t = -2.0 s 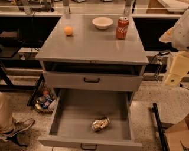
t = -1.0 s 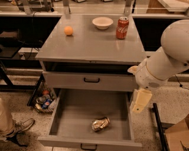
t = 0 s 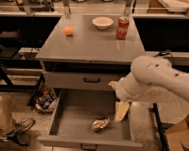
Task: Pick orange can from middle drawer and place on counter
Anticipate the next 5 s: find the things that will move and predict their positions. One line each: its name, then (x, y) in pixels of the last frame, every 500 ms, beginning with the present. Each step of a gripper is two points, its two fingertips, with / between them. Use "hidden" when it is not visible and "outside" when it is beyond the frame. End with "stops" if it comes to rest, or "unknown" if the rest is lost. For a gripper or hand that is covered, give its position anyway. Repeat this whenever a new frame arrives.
crumpled orange can: (101, 124) (101, 124) (101, 124) (101, 124) (101, 124) (100, 124) (98, 124) (98, 120) (103, 114) (106, 112) (109, 110)
robot gripper with yellow fingers: (109, 84)/(117, 121) (98, 99)/(106, 132) (97, 102)/(105, 133) (98, 102)/(106, 132) (99, 103)/(107, 131) (96, 108)/(103, 132) (95, 117)/(100, 131) (97, 113)/(101, 126) (102, 107)/(106, 120) (105, 105)/(109, 118) (109, 103)/(112, 116)

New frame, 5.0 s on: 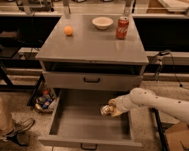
crumpled orange can: (109, 110) (115, 93) (121, 76) (121, 74) (123, 62) (125, 49) (124, 42) (120, 42) (117, 42) (115, 42) (112, 42)
robot gripper with yellow fingers: (109, 103)/(112, 116) (114, 85)/(119, 99) (120, 67)/(126, 83) (120, 64)/(126, 81) (122, 52)/(128, 69) (124, 40)/(130, 56) (123, 34)/(128, 50) (119, 34)/(124, 49) (116, 34)/(121, 49) (114, 34)/(119, 49) (111, 35)/(116, 49)

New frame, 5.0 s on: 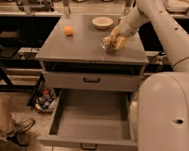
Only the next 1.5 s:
robot gripper with yellow fingers: (111, 35)/(116, 49) (113, 29)/(120, 50) (114, 24)/(124, 51) (115, 21)/(126, 52)

